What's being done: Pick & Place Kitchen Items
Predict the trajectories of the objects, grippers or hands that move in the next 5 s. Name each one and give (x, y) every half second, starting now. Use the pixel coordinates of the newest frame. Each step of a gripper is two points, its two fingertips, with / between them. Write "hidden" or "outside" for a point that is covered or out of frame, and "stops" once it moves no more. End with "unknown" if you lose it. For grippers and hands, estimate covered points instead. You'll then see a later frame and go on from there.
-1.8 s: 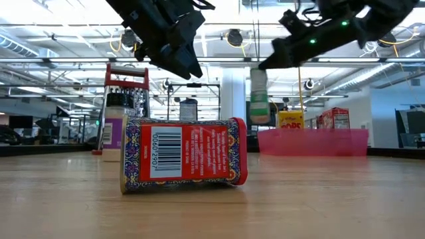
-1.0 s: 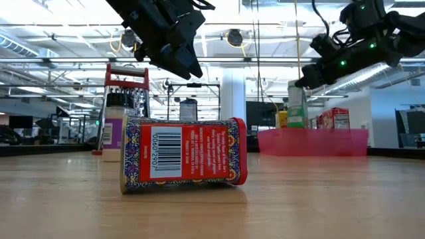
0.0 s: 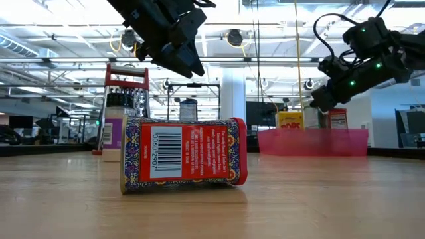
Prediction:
blue Frosted Flakes box: (189, 125) (189, 125) (189, 125) (189, 125) (189, 125) (189, 125) (189, 125) (190, 124) (192, 117) (214, 93) (241, 68)
robot's left gripper: (193, 76)/(204, 74) (193, 76)/(204, 74) (193, 76)/(204, 74) (193, 76)/(204, 74) (192, 78)/(203, 76) (172, 95)/(184, 96) (175, 110)/(187, 111) (177, 113)/(189, 114) (183, 114)/(183, 114) (205, 78)/(205, 78) (231, 44)/(231, 44)
robot's right gripper: (311, 103)/(311, 103) (315, 101)/(318, 100) (310, 102)/(318, 98) (308, 89)/(317, 85) (293, 51)/(294, 58) (291, 56)/(291, 63) (290, 58)/(290, 65) (290, 58)/(290, 65) (290, 59)/(290, 65) (290, 59)/(290, 66) (300, 32)/(294, 43)

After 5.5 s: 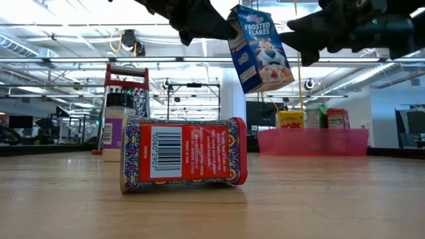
blue Frosted Flakes box: (260, 49) (259, 45) (251, 55) (256, 47) (256, 48) (253, 56) (259, 59) (269, 74) (288, 89) (294, 107) (290, 118)
robot's left gripper: (236, 35)/(236, 35) (232, 27)/(232, 27) (225, 39)/(225, 39) (228, 31)/(228, 31) (228, 32)/(228, 32) (226, 39)/(226, 38) (193, 57)/(194, 57) (186, 56)/(186, 55) (186, 55)/(187, 54) (191, 51)/(192, 50) (191, 51)/(192, 50)
robot's right gripper: (287, 26)/(279, 37) (277, 15)/(262, 38) (287, 9)/(268, 35) (272, 13)/(254, 39) (260, 10)/(246, 30) (254, 20)/(253, 21) (259, 23)/(259, 23) (269, 51)/(269, 51) (292, 72)/(292, 72) (295, 87)/(295, 87) (289, 96)/(291, 97)

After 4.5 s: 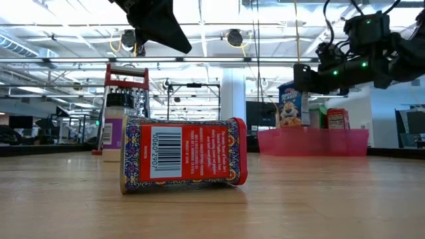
blue Frosted Flakes box: (294, 107) (290, 118) (296, 127) (299, 129) stops
spice jar with purple label: (119, 127) (119, 127) (119, 127) (119, 127) (119, 127) (119, 127) (119, 127) (119, 127) (121, 128) (135, 120) (163, 87)
robot's left gripper: (191, 51)/(192, 50) (191, 51)/(192, 50) (191, 51)/(192, 50) (189, 52)/(190, 51) (164, 61)/(164, 55) (141, 83)/(138, 76) (132, 92)/(133, 93) (132, 98)/(133, 97) (131, 121)/(132, 121) (135, 127)/(135, 127) (163, 103)/(164, 93)
robot's right gripper: (295, 87)/(295, 87) (289, 96)/(291, 97) (286, 97)/(294, 98) (282, 77)/(291, 80) (279, 52)/(286, 58) (281, 43)/(285, 50) (281, 43)/(285, 50) (280, 46)/(284, 53) (280, 46)/(284, 54) (280, 47)/(284, 54) (281, 41)/(279, 53)

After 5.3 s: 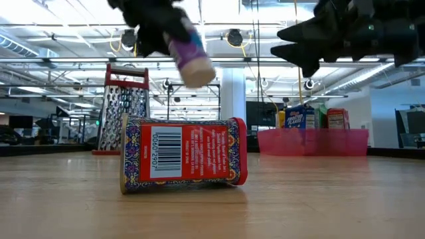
spice jar with purple label: (187, 50) (200, 23) (221, 30) (242, 37) (262, 37) (278, 24) (278, 27) (276, 28) (290, 22) (307, 15) (413, 3)
robot's left gripper: (189, 57)/(190, 41) (201, 31)/(204, 12) (227, 37)/(232, 17) (261, 38)/(268, 21) (256, 49)/(263, 35) (277, 25)/(286, 8) (270, 33)/(279, 16) (270, 31)/(278, 12) (270, 24)/outside (249, 4)/outside (235, 2)/outside
robot's right gripper: (278, 35)/(272, 50) outside/(275, 16) (288, 4)/(276, 28) (271, 21)/(260, 45) (267, 28)/(255, 53) (270, 21)/(253, 54) (263, 26)/(254, 45) (264, 29)/(255, 47) (266, 31)/(256, 49) (292, 16)/(281, 34) outside

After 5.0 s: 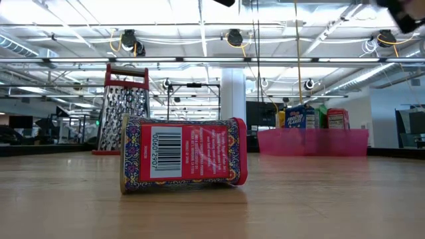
robot's left gripper: (235, 2)/outside (235, 3)/outside (235, 3)/outside (237, 1)/outside (237, 1)/outside (237, 1)/outside (236, 1)/outside (189, 20)/outside (155, 89)/(135, 93) (162, 133)/(140, 144) (162, 149)/(138, 162)

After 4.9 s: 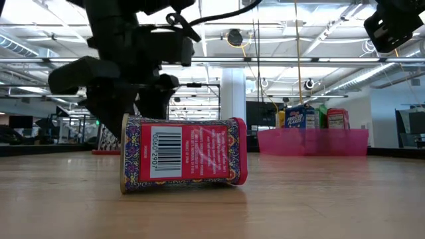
small dark bottle with white cap: hidden hidden hidden (117, 167) (93, 169) (88, 170) (86, 171) (87, 171) (54, 129) (16, 78) hidden
robot's left gripper: (162, 143)/(138, 154) (154, 157)/(134, 167) (147, 161)/(145, 162) (120, 130)/(120, 130) (97, 119)/(92, 118) (103, 107)/(74, 91) (101, 147)/(74, 142) (87, 197)/(63, 208) (69, 184)/(63, 186) outside outside
robot's right gripper: outside outside outside outside outside outside outside outside outside outside/(377, 4) outside/(377, 5)

